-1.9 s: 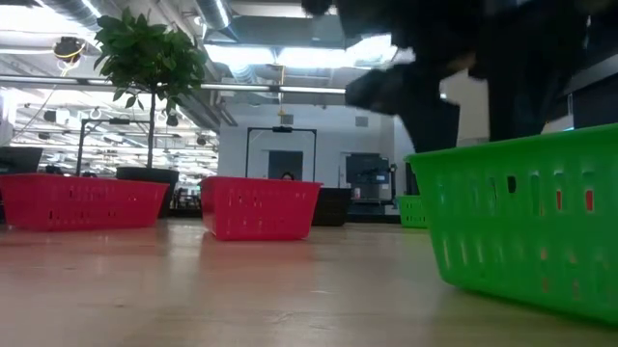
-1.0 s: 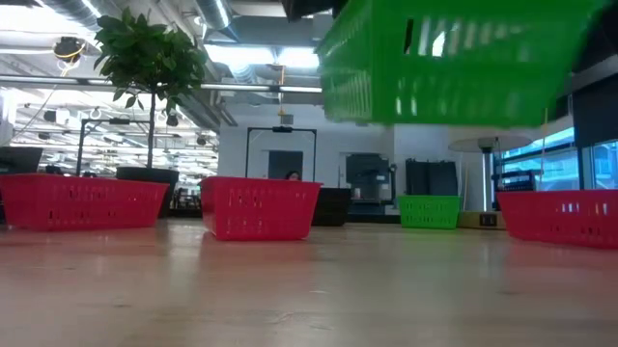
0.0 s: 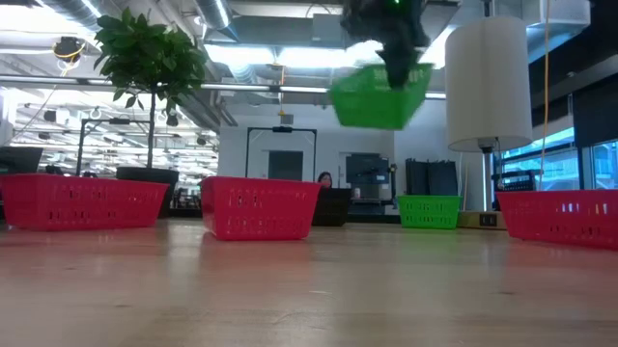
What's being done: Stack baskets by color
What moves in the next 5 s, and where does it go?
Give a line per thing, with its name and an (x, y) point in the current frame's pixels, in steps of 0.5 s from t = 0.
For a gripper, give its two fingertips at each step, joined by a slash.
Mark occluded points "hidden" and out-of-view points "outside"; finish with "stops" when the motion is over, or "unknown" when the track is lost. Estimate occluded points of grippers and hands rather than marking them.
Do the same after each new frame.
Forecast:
green plastic basket: (380, 96) (391, 120) (401, 145) (411, 169) (418, 169) (424, 170) (426, 172) (423, 174) (424, 187) (422, 195) (416, 198)
green plastic basket: (429, 212) (429, 212) (429, 212) (429, 212) (429, 212) (429, 212) (429, 212) (426, 213) (425, 213) (422, 213) (416, 213)
robot's right gripper: (397, 97)/(397, 97) (424, 133)/(424, 133) (429, 152)/(429, 152) (418, 160)/(418, 160) (415, 138)/(415, 138) (427, 153)/(427, 153) (429, 167)/(429, 167) (424, 169)/(424, 169) (424, 170)/(424, 170) (430, 169)/(431, 169) (425, 169)/(425, 169)

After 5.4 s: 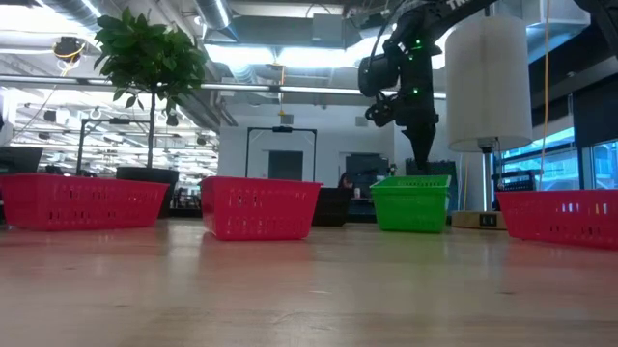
robot's right gripper: (421, 168)/(421, 168) (405, 179)/(405, 179) (404, 168)/(404, 168) (408, 186)/(408, 186) (405, 133)/(405, 133) (448, 43)/(448, 43) outside outside outside outside outside

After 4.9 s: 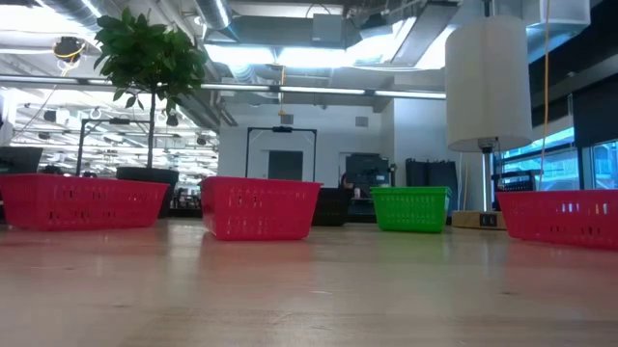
green plastic basket: hidden hidden hidden (601, 53) (497, 52) (418, 102) (410, 161) (413, 186) (410, 202) stops
robot's right gripper: outside outside outside outside (456, 68)/(456, 68) (403, 122)/(403, 122) (411, 172)/(411, 172) (411, 177)/(411, 178) (408, 171)/(410, 172) (391, 146)/(391, 146) (412, 176)/(412, 176)

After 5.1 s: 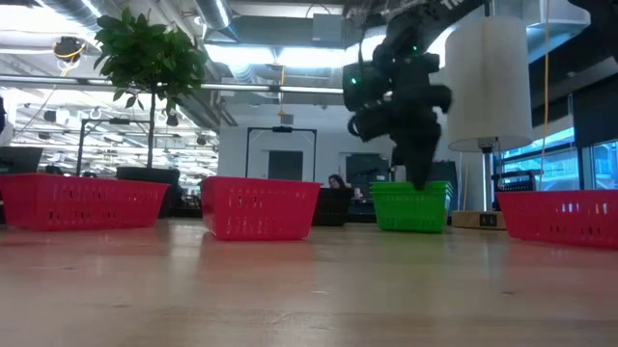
robot's left gripper: outside outside outside outside (159, 26)/(159, 26) (128, 66)/(133, 65) (124, 126)/(129, 127) (131, 158)/(136, 158) (140, 164)/(145, 164) (142, 170)/(146, 170) (141, 178)/(145, 179)
robot's right gripper: (419, 187)/(419, 187) (420, 199)/(420, 199) (406, 178)/(406, 178) (352, 104)/(352, 105) (333, 90)/(330, 97) stops

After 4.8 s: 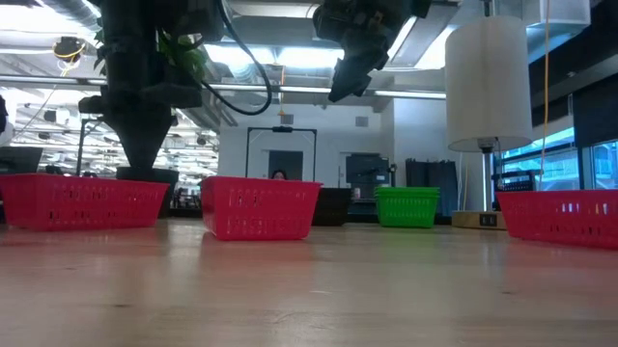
red plastic basket: (82, 201) (74, 201) (66, 201) (61, 201) (67, 201) (72, 201) (104, 179) (194, 107) (260, 75) (258, 120) (253, 162)
robot's left gripper: (142, 170)/(146, 171) (133, 195)/(137, 197) (110, 156)/(115, 159) (95, 164)/(99, 167) (93, 170)/(98, 173) (93, 185)/(96, 189) (100, 174)/(100, 175) (178, 91)/(178, 91) (220, 64)/(220, 64) (209, 115)/(209, 115) (203, 144)/(197, 145)
robot's right gripper: (334, 91)/(331, 99) (334, 92)/(331, 99) (334, 92)/(332, 99) (335, 92)/(332, 99) (335, 92)/(332, 100) (334, 94)/(332, 101) (337, 83)/(335, 88) (372, 0)/(369, 6) outside outside outside

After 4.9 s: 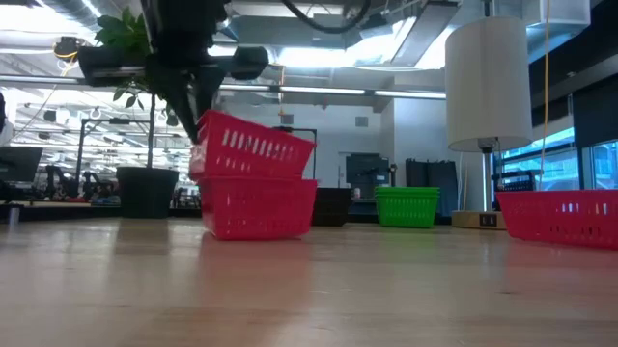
red plastic basket: (251, 158) (263, 179) (275, 200) stops
red plastic basket: (258, 207) (267, 208) (275, 208) stops
red plastic basket: (574, 218) (574, 218) (574, 218) (574, 218) (574, 218) (574, 218) (574, 218) (500, 171) (426, 123) (373, 133) (321, 142)
robot's left gripper: (204, 142)/(200, 142) (242, 133)/(234, 136) (247, 124)/(241, 126) (241, 61)/(239, 62) (226, 19)/(225, 19) (225, 22)/(224, 22) (225, 24)/(225, 24) (225, 24)/(225, 24) (222, 28)/(222, 28) (217, 23)/(217, 23) outside
robot's right gripper: outside outside outside (479, 13)/(479, 14) (523, 74)/(527, 83) (546, 169)/(553, 174) (553, 199)/(560, 202) (506, 201)/(506, 202) (388, 102)/(388, 102) (300, 95)/(301, 95) (268, 118)/(268, 118)

